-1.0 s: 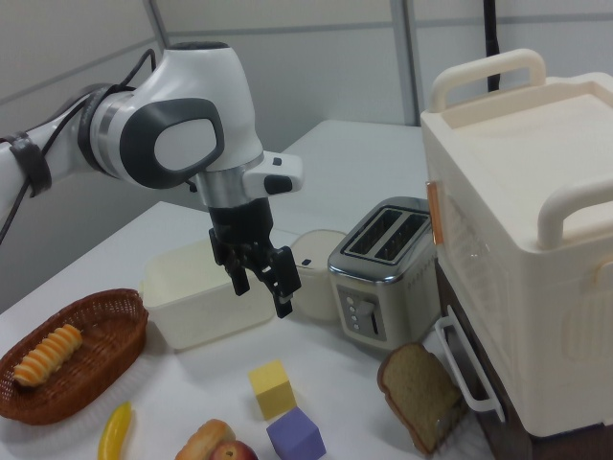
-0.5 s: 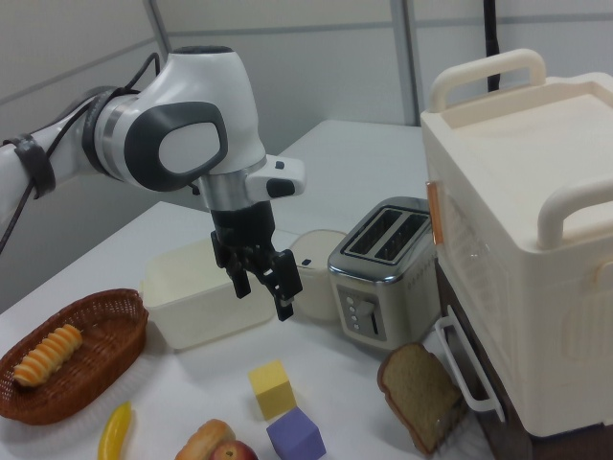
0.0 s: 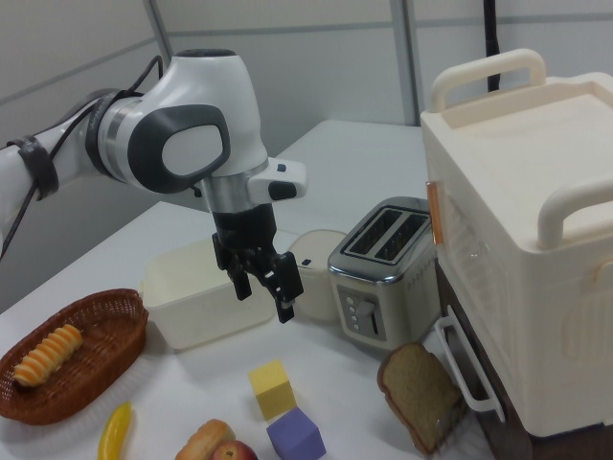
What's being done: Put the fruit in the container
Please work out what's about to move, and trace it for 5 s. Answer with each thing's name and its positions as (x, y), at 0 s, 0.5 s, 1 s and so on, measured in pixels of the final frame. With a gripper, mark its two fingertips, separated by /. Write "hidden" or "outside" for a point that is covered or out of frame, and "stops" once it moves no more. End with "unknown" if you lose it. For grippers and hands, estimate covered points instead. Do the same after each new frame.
red apple: (233, 458) (233, 458) (233, 458) (233, 458) (233, 458) (232, 458) (230, 457) (226, 440) (218, 410) (211, 380) (209, 348)
gripper: (287, 319)/(248, 299) (290, 320)/(251, 300) (299, 335)/(256, 318) (295, 372)/(248, 357) (252, 436)/(199, 420) (238, 458)/(184, 444) outside/(192, 457) outside outside (231, 399)/(186, 391) (221, 297)/(185, 285)

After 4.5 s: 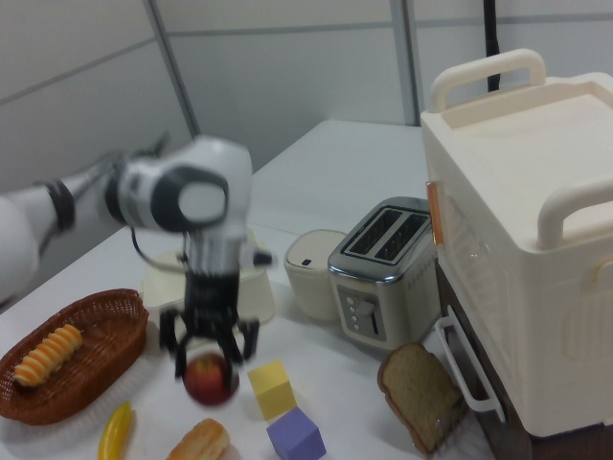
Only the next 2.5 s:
red apple: (211, 379) (209, 346) (207, 313) (203, 290) (193, 292) (183, 294)
gripper: (229, 394)/(185, 385) (221, 293)/(186, 281) (198, 274)/(177, 257) (206, 290)/(183, 270) (202, 277)/(180, 258) (262, 304)/(230, 285)

